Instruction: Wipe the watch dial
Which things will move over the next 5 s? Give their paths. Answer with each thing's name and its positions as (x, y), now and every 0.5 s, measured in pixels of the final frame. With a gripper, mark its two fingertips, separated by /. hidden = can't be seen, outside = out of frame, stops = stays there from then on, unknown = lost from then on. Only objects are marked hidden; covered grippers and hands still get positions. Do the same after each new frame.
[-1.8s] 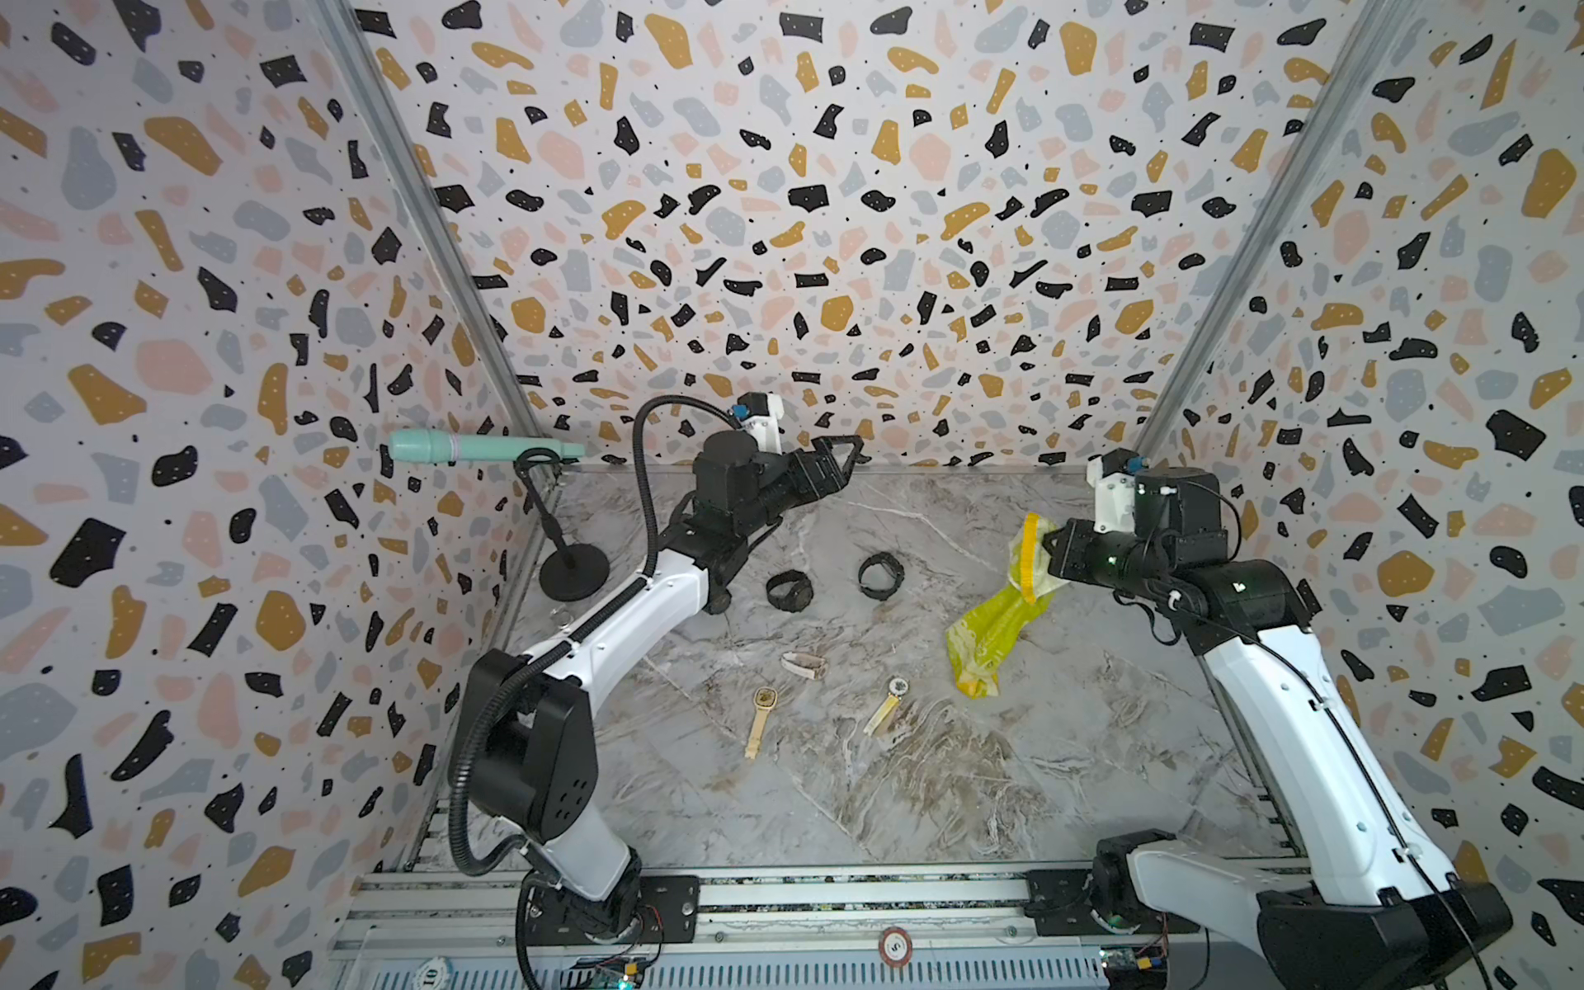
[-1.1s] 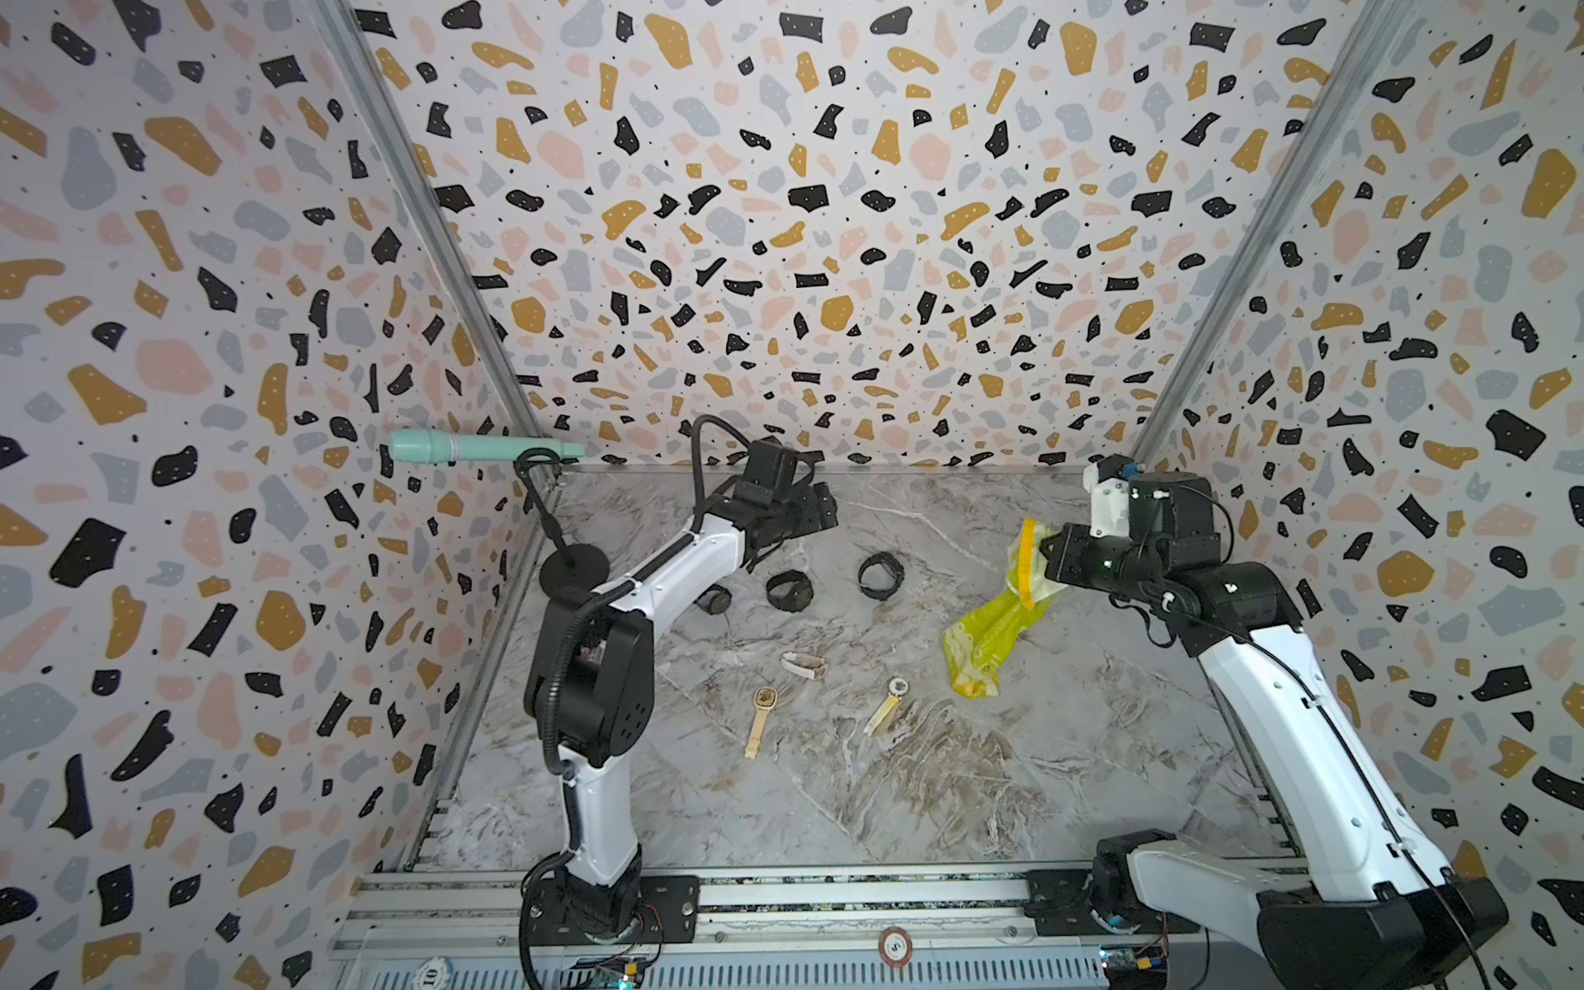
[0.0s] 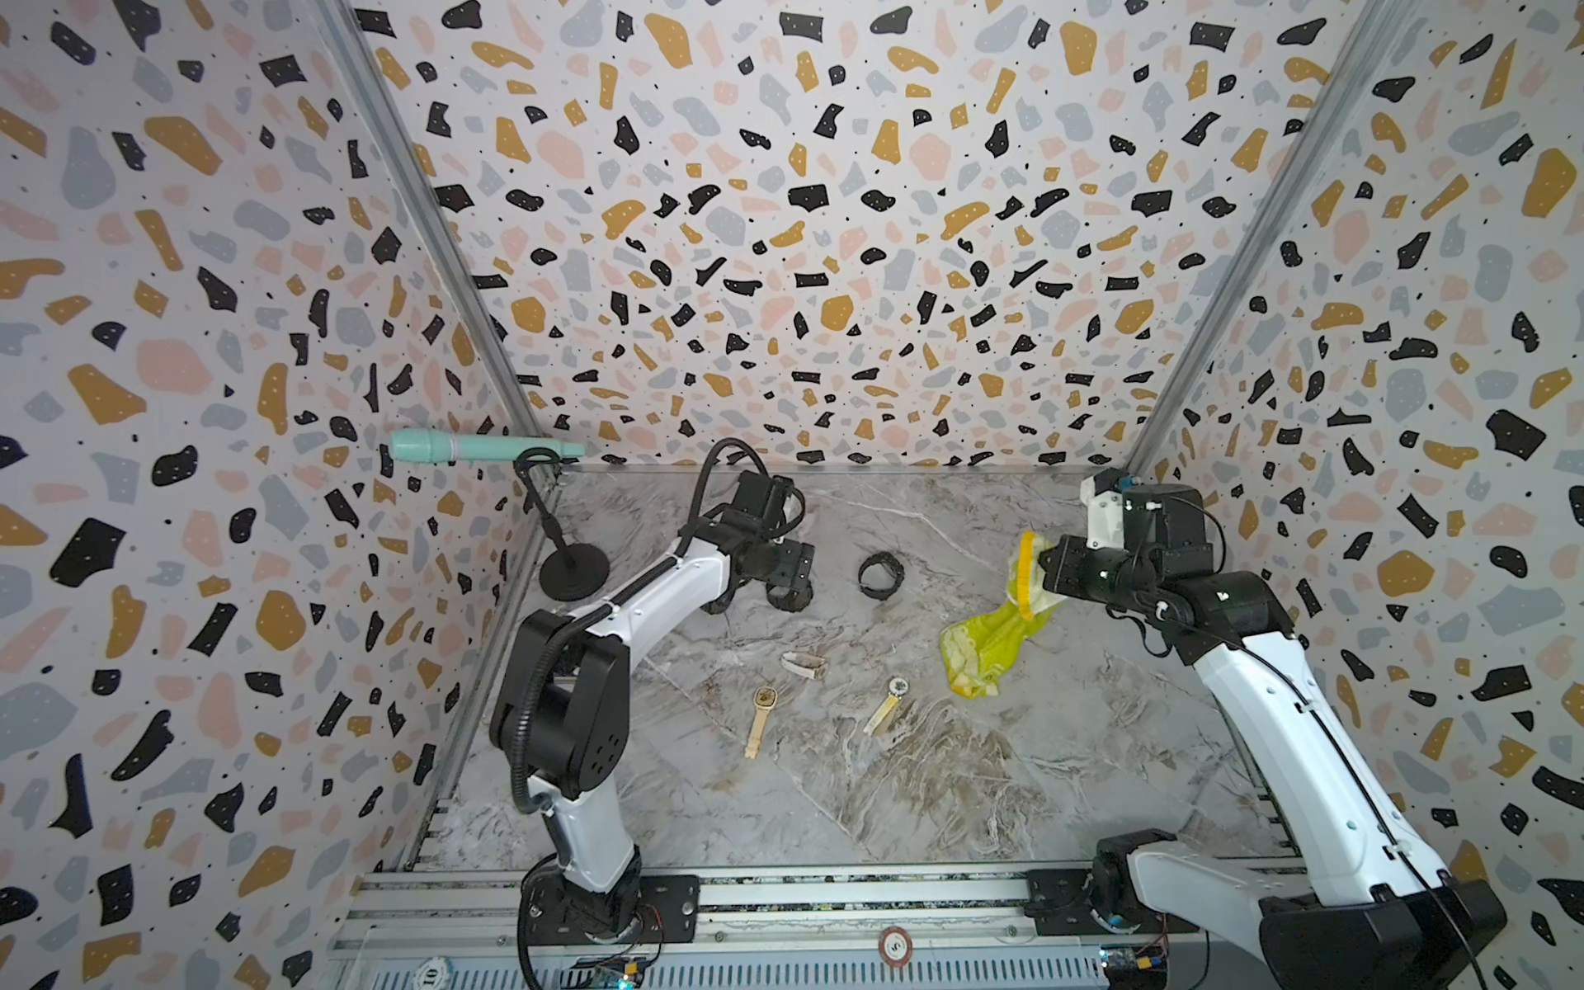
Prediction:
left gripper: (807, 589)/(785, 599) (808, 593)/(783, 614) (812, 605)/(786, 632) (818, 617)/(795, 639) (822, 612)/(797, 635) (828, 609)/(803, 632) (837, 611)/(812, 635) (861, 619)/(836, 646) stops
right gripper: (1037, 554)/(1042, 579) (1040, 560)/(1045, 585) (1043, 566)/(1048, 591) (1046, 571)/(1051, 595) (1050, 572)/(1055, 596) (1054, 572)/(1059, 596) (1052, 576)/(1057, 600) (1050, 585)/(1055, 607) (1055, 591)/(1060, 613) (1065, 592)/(1070, 614) (1069, 595)/(1074, 618)

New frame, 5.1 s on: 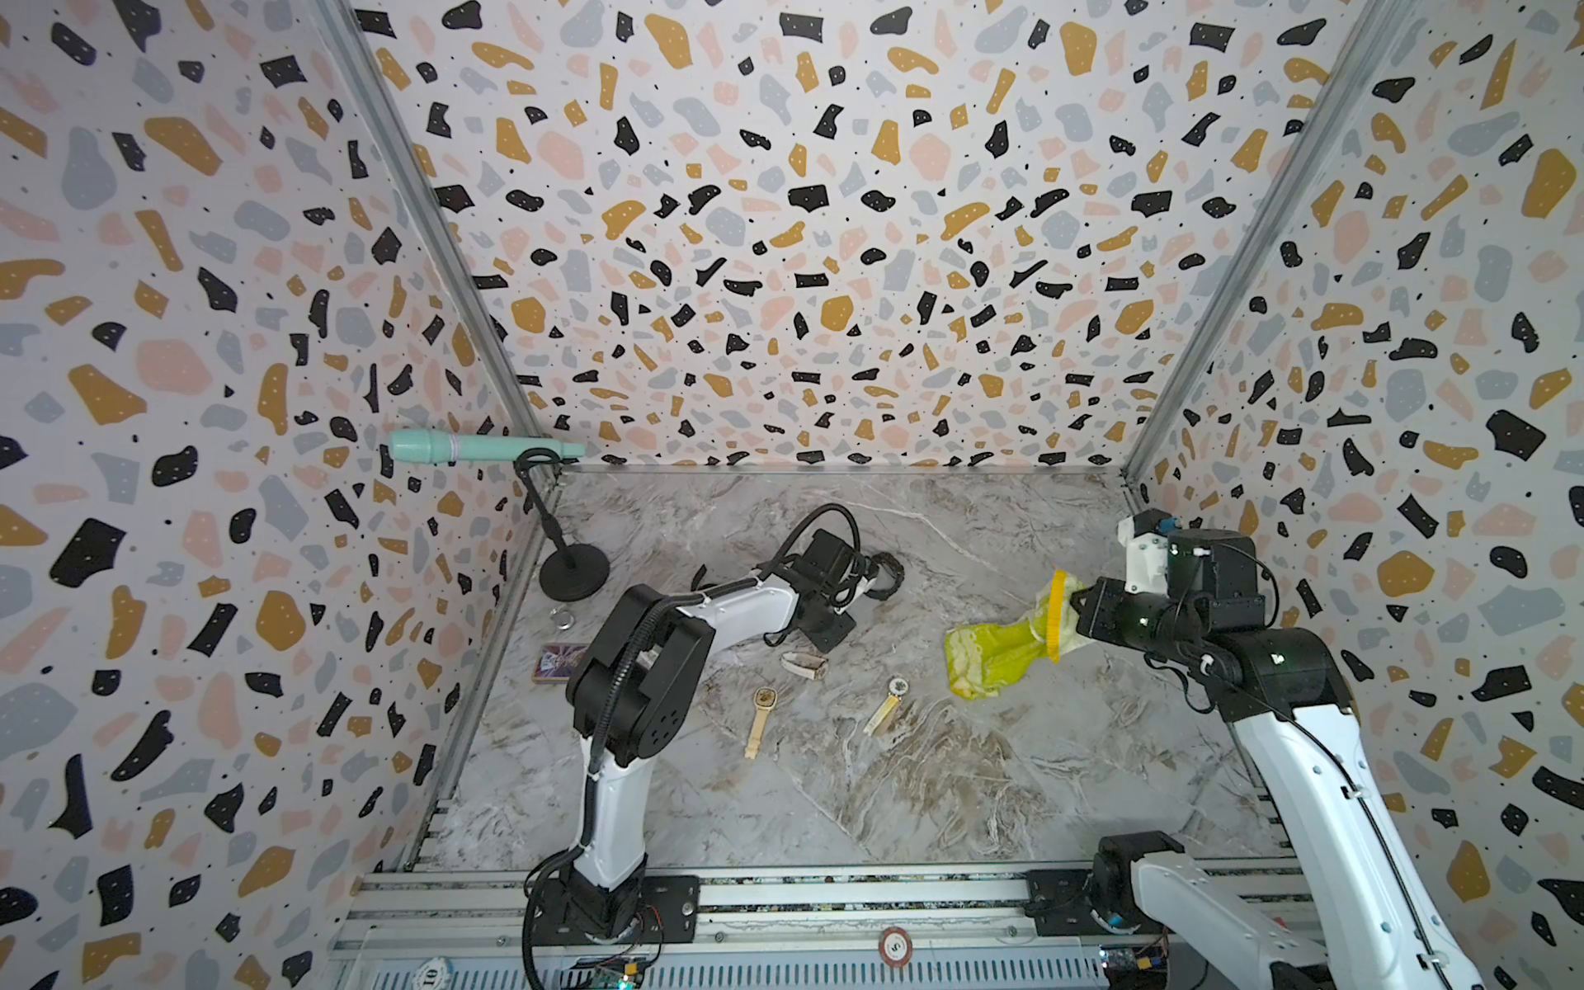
yellow cloth: (1005, 643) (1005, 646) (989, 638) (973, 630) (962, 625) (956, 628) (969, 629) (963, 616) (954, 620) (958, 639) (975, 616)
chunky black watch: hidden hidden hidden (931, 587) (927, 577) (926, 572) (936, 554) stops
left gripper: (854, 624)/(827, 648) (859, 621)/(832, 648) (893, 607)/(879, 632) (926, 592)/(926, 615) (929, 583)/(934, 607) (928, 580)/(933, 604) (933, 567)/(938, 592) stops
right gripper: (1069, 596)/(1074, 619) (1069, 599)/(1074, 621) (1024, 587)/(1031, 607) (979, 574)/(989, 592) (944, 572)/(954, 589) (944, 564)/(952, 583) (985, 557)/(993, 577) (962, 548)/(970, 568) (948, 553)/(956, 575) (985, 567)/(993, 589) (995, 554)/(1002, 572)

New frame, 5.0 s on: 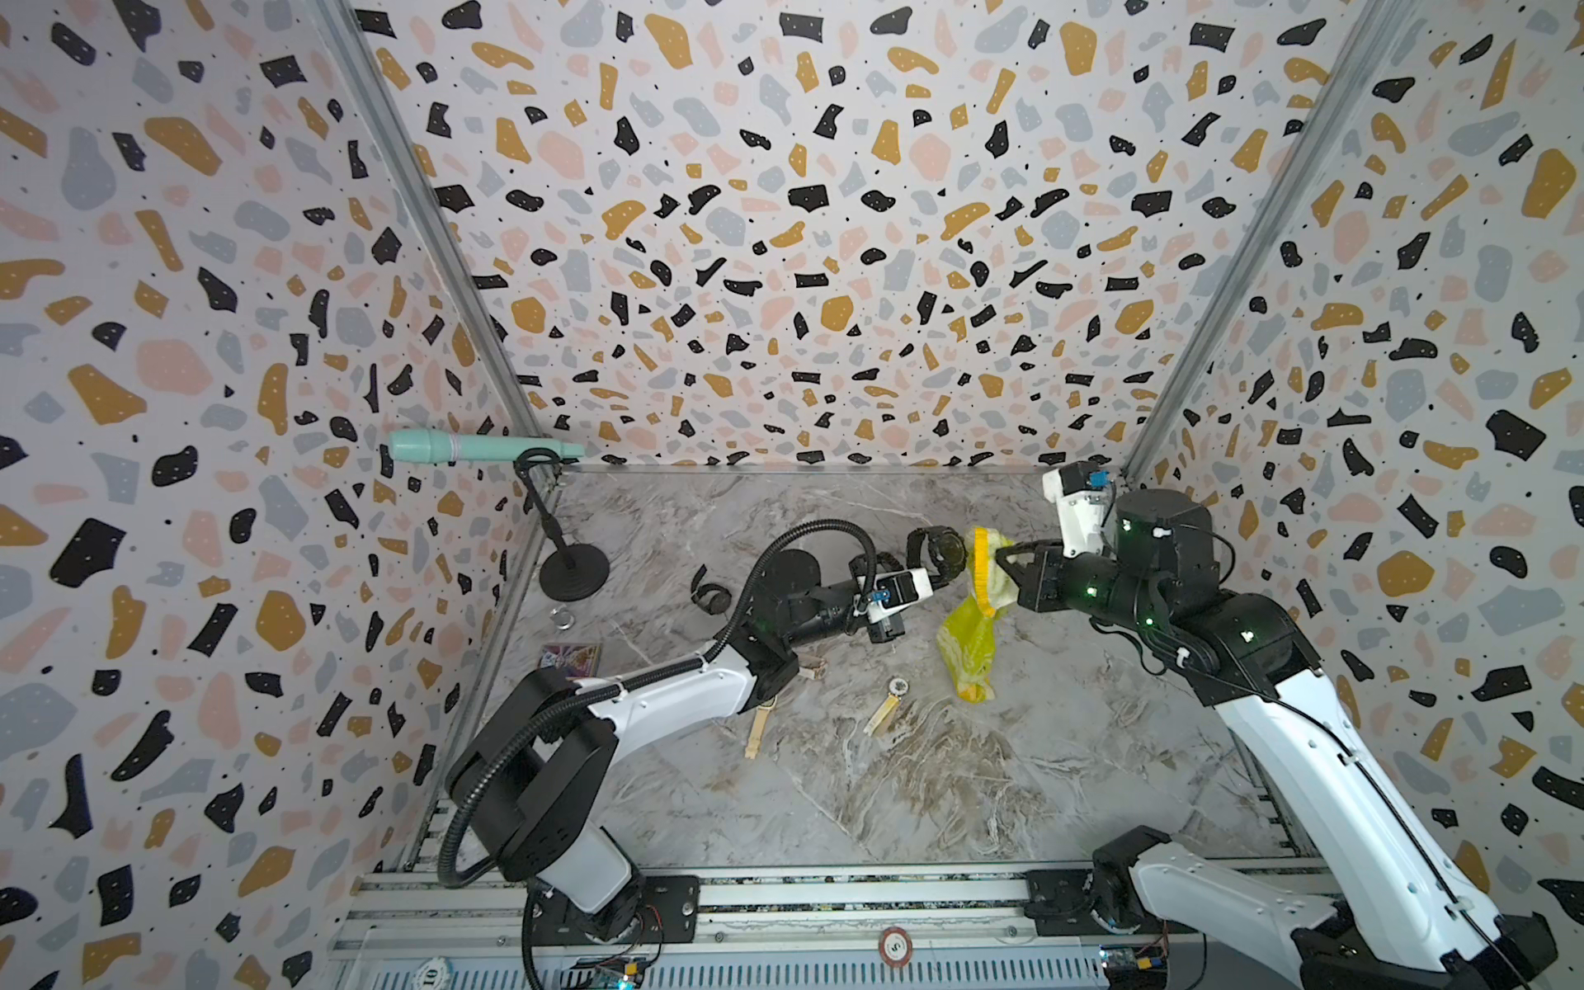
yellow cloth: (975, 616) (961, 614) (948, 622) (945, 636) (967, 637) (967, 636) (961, 636) (957, 641) (973, 633) (990, 611) (965, 626)
left gripper: (926, 567)/(933, 592) (926, 567)/(933, 592) (922, 569)/(929, 594) (919, 567)/(926, 592) (922, 569)/(930, 592) (932, 576)/(938, 599) (942, 585)/(948, 609) stops
right gripper: (995, 554)/(1002, 572) (962, 548)/(969, 566) (944, 557)/(951, 574) (968, 571)/(978, 591) (1005, 574)/(1013, 592) (999, 574)/(1007, 592) (983, 574)/(991, 592) (982, 577)/(990, 594) (1015, 566)/(1022, 583) (1007, 542)/(1015, 557) (966, 561)/(974, 577)

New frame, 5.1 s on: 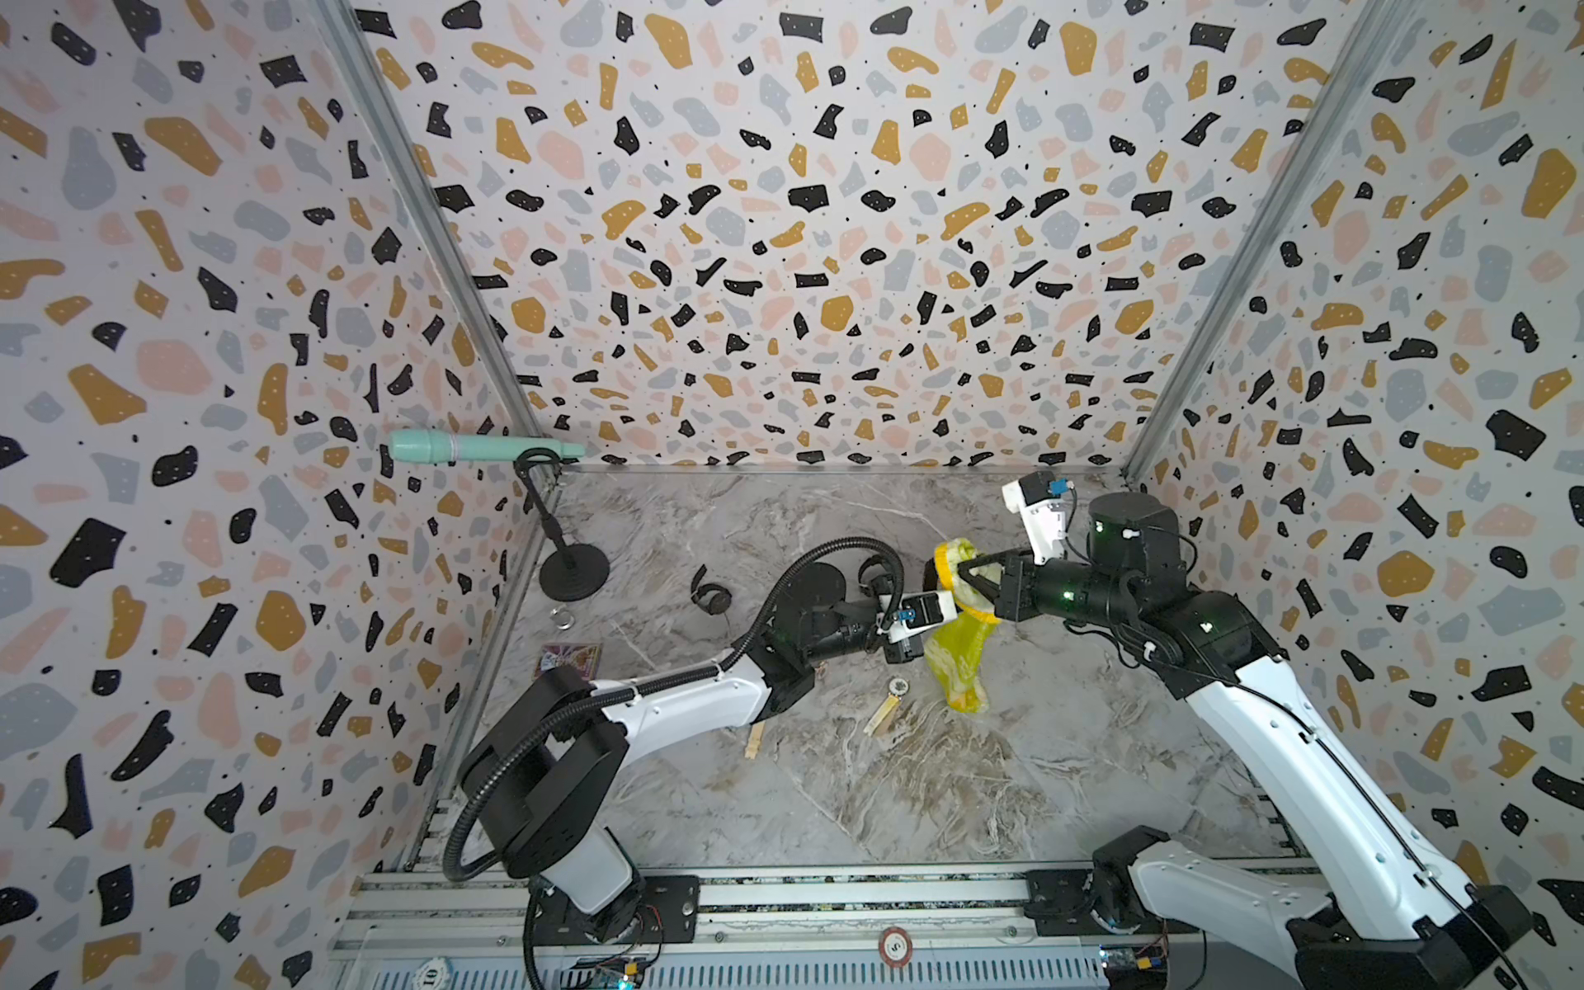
yellow cloth: (960, 629) (965, 646) (1005, 621) (1035, 603) (1042, 606) (1039, 616) (1025, 614) stops
chunky black watch: (953, 574) (953, 567) (898, 549) (844, 537) (819, 564) stops
small black watch: (710, 594) (710, 594) (710, 594) (710, 594) hidden hidden (710, 594) (710, 594) (710, 594) (730, 600) (749, 607)
left gripper: (950, 589)/(955, 614) (943, 582)/(950, 606) (896, 540)/(913, 559) (857, 525)/(855, 552) (844, 574)/(827, 594) (837, 559)/(817, 584) (757, 549)/(735, 559) (740, 596)/(708, 606) (740, 596)/(711, 608) (764, 595)/(740, 611) (788, 595)/(768, 615)
right gripper: (958, 564)/(965, 582) (1012, 574)/(1020, 592) (1057, 542)/(1064, 559) (1075, 518)/(1082, 535) (1077, 530)/(1084, 547) (1064, 537)/(1072, 554) (1022, 532)/(1030, 549) (1017, 532)/(1025, 549) (1019, 532)/(1026, 549) (1022, 540)/(1030, 557) (1025, 547)/(1033, 564)

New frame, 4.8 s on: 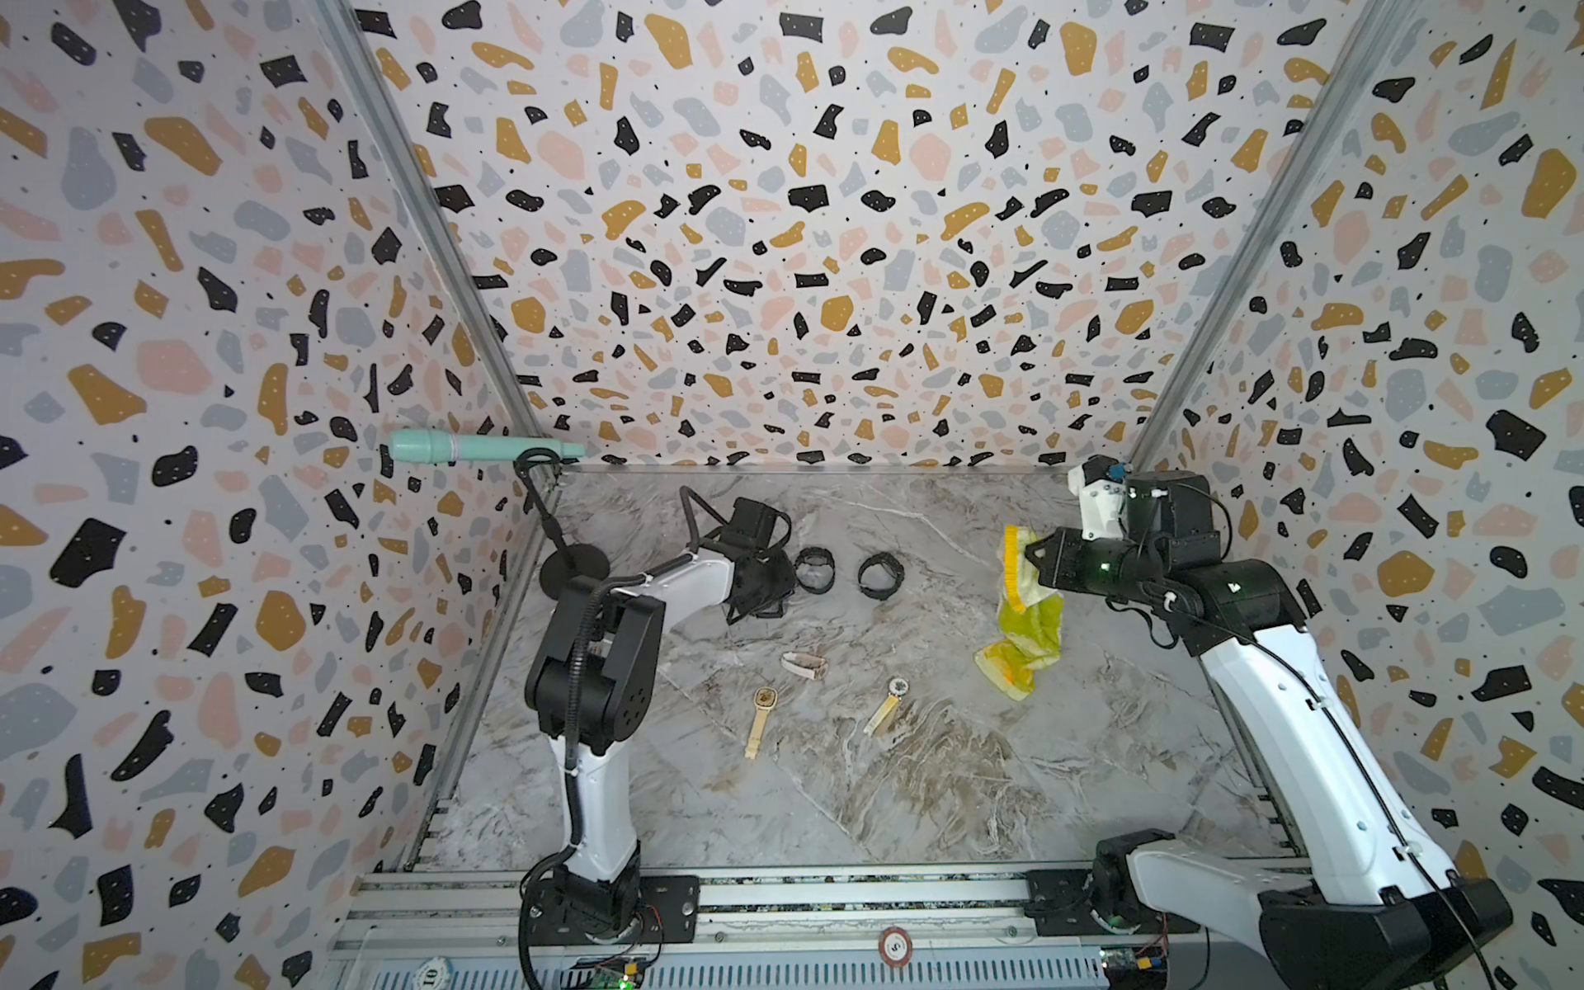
small black watch: (750, 606) (747, 607) (745, 608) (743, 609) (745, 617) (747, 625) (749, 620) (772, 603) (787, 594) stops
left gripper: (787, 594)/(767, 614) (790, 596)/(770, 618) (794, 597)/(772, 622) (797, 599)/(775, 626) (801, 609)/(778, 635) (806, 619)/(781, 644) (808, 614)/(785, 639) (805, 594)/(790, 616) (806, 574)/(795, 595) (811, 579)/(797, 601) (814, 589)/(796, 609)

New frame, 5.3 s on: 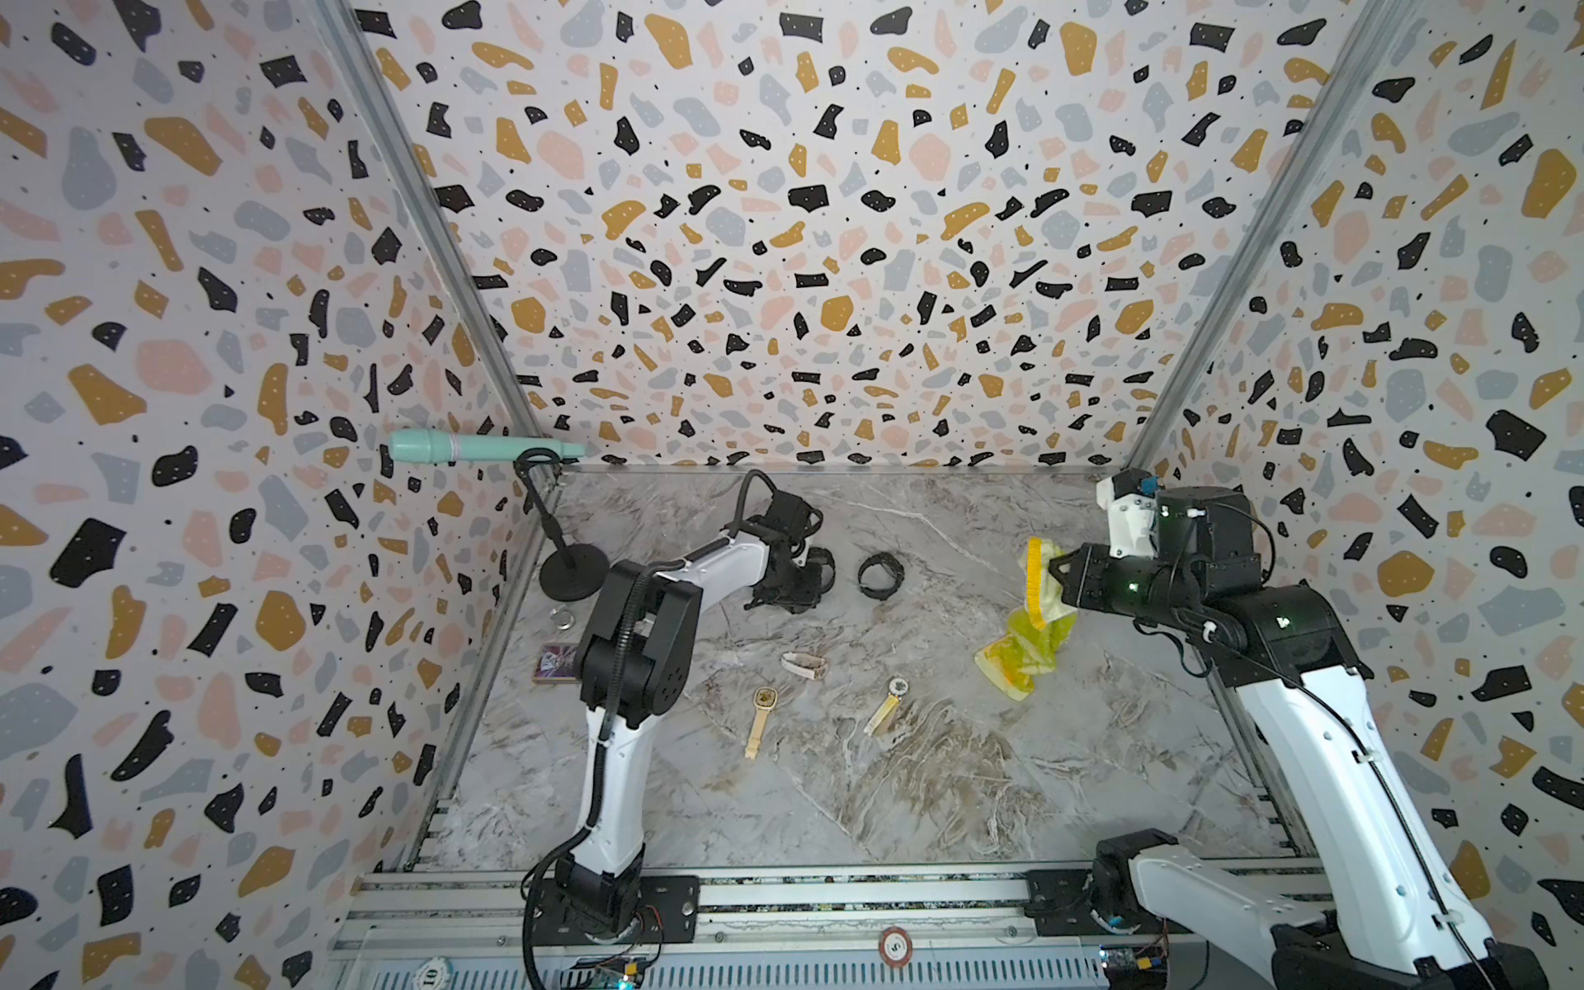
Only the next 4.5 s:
small black watch: (787, 596) (785, 596) (785, 596) (765, 637) stops
left gripper: (817, 592)/(795, 609) (812, 592)/(789, 609) (814, 592)/(795, 611) (803, 626)/(778, 647) (808, 626)/(782, 651) (800, 625)/(777, 652) (795, 621)/(774, 647) stops

